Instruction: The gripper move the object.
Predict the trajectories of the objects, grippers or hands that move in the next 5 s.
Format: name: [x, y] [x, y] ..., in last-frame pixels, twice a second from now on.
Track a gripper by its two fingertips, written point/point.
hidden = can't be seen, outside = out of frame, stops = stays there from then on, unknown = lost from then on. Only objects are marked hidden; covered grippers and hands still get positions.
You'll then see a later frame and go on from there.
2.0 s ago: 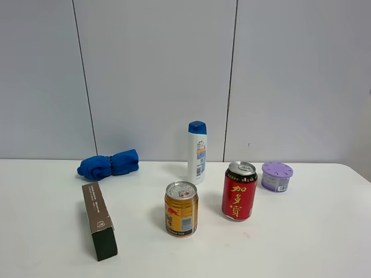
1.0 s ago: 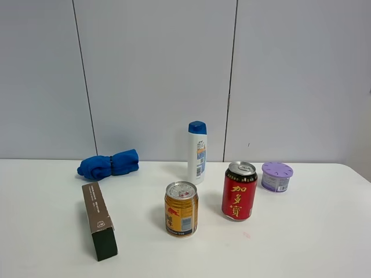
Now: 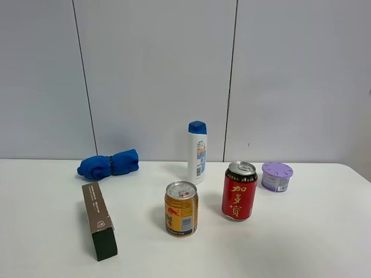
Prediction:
white shampoo bottle with blue cap: [197, 152] [197, 152] [197, 152] [197, 152] [197, 152] [197, 152] [197, 152] [197, 152] [193, 152] [192, 152] [188, 123]
black robot gripper: outside [335, 71]/[370, 69] [246, 105]/[267, 106] [218, 116]/[232, 119] [204, 137]/[215, 142] [197, 145]/[207, 152] [187, 149]/[196, 155] [176, 152]/[184, 157] [172, 157]/[183, 158] [171, 158]/[183, 159] [165, 126]/[178, 128]

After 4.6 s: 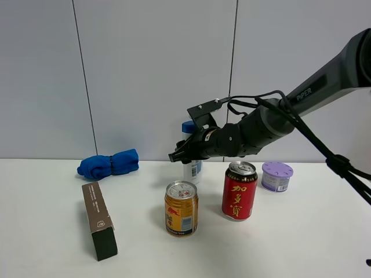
white shampoo bottle with blue cap: [192, 152] [186, 111] [188, 73] [221, 59] [282, 76] [327, 119] [324, 155] [306, 182] [307, 184] [304, 196] [304, 195]
black robot gripper: [171, 158]/[183, 159] [163, 114]/[176, 117] [163, 74]/[178, 78] [194, 64]/[213, 65] [248, 84]/[277, 85] [290, 123]/[317, 135] [292, 156]/[307, 174] [281, 181]/[283, 199] [282, 182]/[283, 200] [280, 193]/[280, 212] [276, 181]/[280, 201]

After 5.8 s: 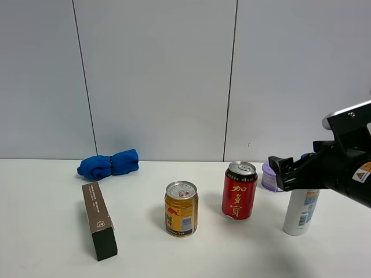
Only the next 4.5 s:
black robot gripper: [271, 163]/[281, 183] [282, 139]/[297, 155] [289, 120]/[317, 125] [324, 102]/[358, 102] outside outside outside outside outside outside

